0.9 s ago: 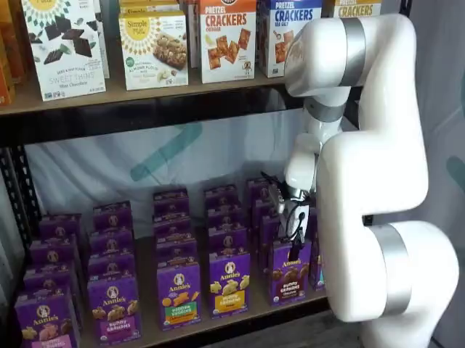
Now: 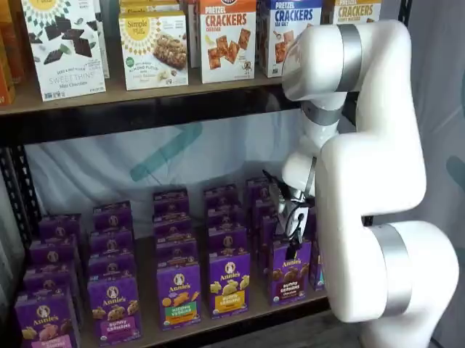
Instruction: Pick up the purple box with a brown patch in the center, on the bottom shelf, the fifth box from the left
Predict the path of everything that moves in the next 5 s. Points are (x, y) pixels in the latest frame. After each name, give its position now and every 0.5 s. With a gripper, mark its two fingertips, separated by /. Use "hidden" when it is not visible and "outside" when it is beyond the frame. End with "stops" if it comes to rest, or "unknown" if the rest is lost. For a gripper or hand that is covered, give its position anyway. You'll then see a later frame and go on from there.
purple chocolate Bunny Grahams box: (290, 273) (290, 273) (290, 273) (290, 273) (290, 273) (290, 273) (290, 274) (290, 274) (291, 275) (292, 280) (294, 286)
robot gripper: (290, 259)/(284, 244) (291, 264)/(285, 248) (292, 268)/(286, 251) (291, 270)/(285, 254) (290, 269)/(285, 257) (288, 269)/(284, 259) (288, 269)/(284, 260) (288, 269)/(284, 261) (288, 270)/(284, 262) (290, 274)/(286, 266) (291, 278)/(288, 270)

